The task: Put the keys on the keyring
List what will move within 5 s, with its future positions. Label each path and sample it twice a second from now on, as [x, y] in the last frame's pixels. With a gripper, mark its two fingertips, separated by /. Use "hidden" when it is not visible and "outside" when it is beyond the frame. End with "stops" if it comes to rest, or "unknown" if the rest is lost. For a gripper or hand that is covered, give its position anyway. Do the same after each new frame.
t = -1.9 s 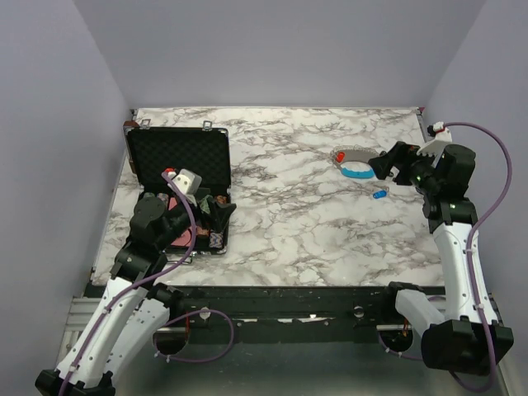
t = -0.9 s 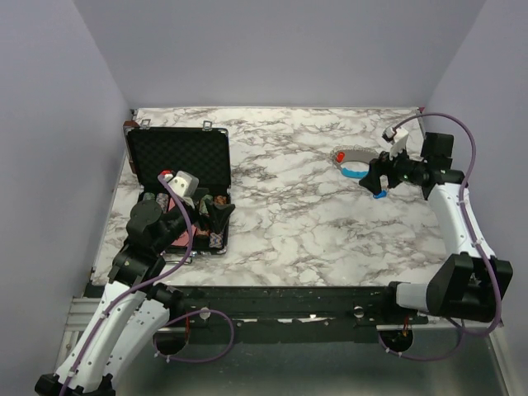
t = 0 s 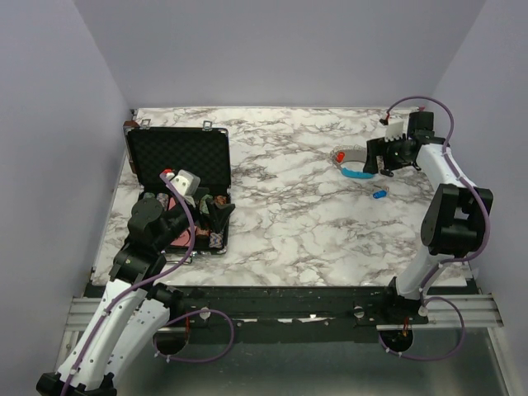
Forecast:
key with blue tag: [380, 193] [380, 193] [380, 193] [380, 193] [380, 192] [366, 200] [342, 222] [318, 244] [312, 248] stops
robot's left gripper: [211, 189]/[234, 204] [211, 189]/[234, 204] [211, 189]/[234, 204] [211, 189]/[234, 204] [211, 190]/[234, 204] [229, 202]/[244, 225] [265, 233]/[268, 251] [290, 241]/[292, 253] [307, 238]/[308, 244] [310, 241]/[310, 245] [311, 244]/[311, 245]
robot's right gripper: [365, 170]/[386, 166] [373, 181]/[390, 178] [383, 189]/[390, 188] [383, 192]/[386, 191] [386, 190]/[386, 190] [359, 197]/[359, 197] [321, 231]/[321, 231] [317, 242]/[317, 242] stops

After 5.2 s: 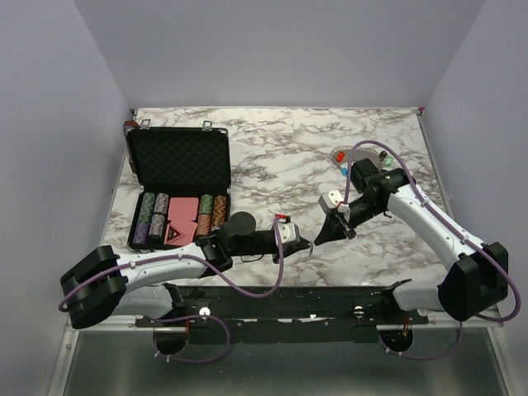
robot's left gripper: [311, 244]/[311, 246] [311, 245]/[311, 245] [310, 246]/[310, 246] [301, 248]/[301, 248] [301, 245]/[301, 245] [302, 244]/[302, 244] [304, 241]/[304, 241] [282, 227]/[292, 242] [291, 223]/[297, 234] [300, 227]/[305, 237] [307, 231]/[309, 237]
robot's right gripper: [315, 243]/[315, 243] [315, 244]/[315, 244] [317, 248]/[311, 234] [313, 242]/[310, 230] [309, 242]/[306, 232] [308, 241]/[305, 234] [306, 238]/[306, 238] [309, 233]/[309, 233] stops

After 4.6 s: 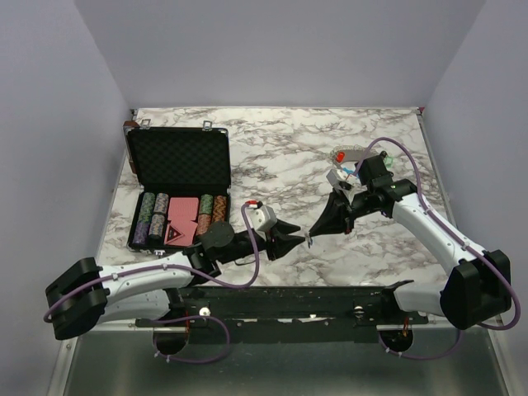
robot's left gripper: [302, 229]/[306, 238] [308, 232]/[310, 237] [310, 235]/[310, 235] [307, 235]/[307, 235] [304, 242]/[304, 242] [305, 244]/[305, 244] [305, 244]/[305, 244] [305, 240]/[305, 240] [307, 238]/[307, 238] [305, 237]/[305, 237] [282, 234]/[288, 248]

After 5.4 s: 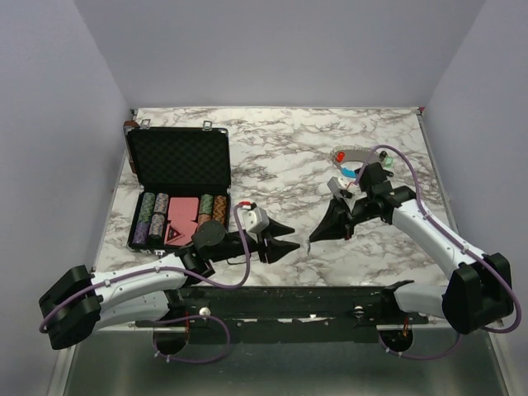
key with blue tag: [309, 247] [312, 255] [322, 252] [343, 235] [364, 219] [384, 219] [377, 212] [370, 210] stops
robot's left gripper: [296, 231]/[300, 244] [305, 240]/[308, 253] [307, 249]/[310, 261] [302, 244]/[304, 253] [243, 203]/[261, 224] [230, 217]/[247, 238] stops
robot's right gripper: [310, 238]/[310, 238] [314, 250]/[314, 250] [316, 253]/[316, 253] [321, 244]/[321, 244] [366, 214]/[366, 214] [384, 216]/[384, 216] [369, 205]/[369, 205] [365, 201]/[365, 201] [364, 202]/[364, 201] [362, 199]/[365, 197] [356, 186]/[361, 183]

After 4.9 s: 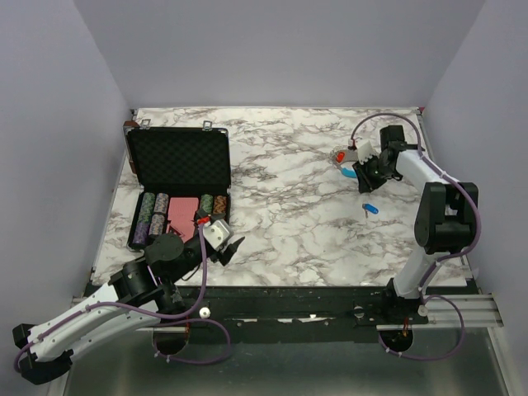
large metal keyring with blue handle: [356, 161] [356, 161] [356, 161] [356, 161] [356, 161] [356, 160] [343, 139] [320, 157] [304, 205] [301, 236] [302, 239]
robot's left gripper: [227, 215]/[244, 237] [222, 211]/[242, 234] [222, 210]/[242, 231] [222, 209]/[242, 231] [222, 209]/[242, 231] [222, 209]/[242, 231] [221, 209]/[241, 230] [216, 202]/[239, 223] [239, 211]/[254, 236] [264, 219]/[271, 234] [287, 229]/[290, 235]
robot's right gripper: [360, 191]/[365, 188] [341, 162]/[347, 159] [345, 146]/[352, 145] [358, 144]/[362, 144] [357, 145]/[361, 145] [357, 147]/[357, 147] [354, 131]/[354, 131] [327, 129]/[327, 129] [300, 195]/[300, 195] [299, 220]/[299, 220] [300, 224]/[300, 224]

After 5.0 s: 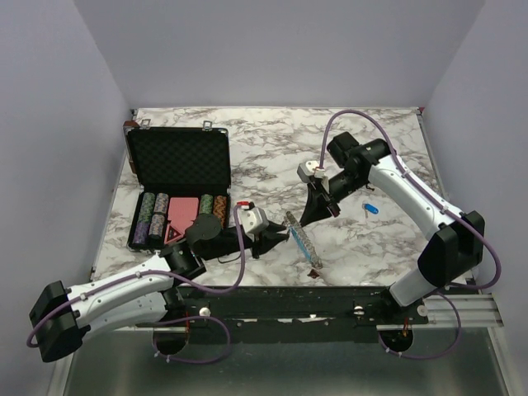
robot's left gripper: [287, 229]/[290, 235] [296, 219]/[298, 224] [294, 216]/[296, 221] [295, 223]/[298, 229] [298, 225]/[301, 234] [300, 228]/[303, 238] [298, 224]/[301, 231] [302, 226]/[302, 226] [297, 227]/[297, 227] stops

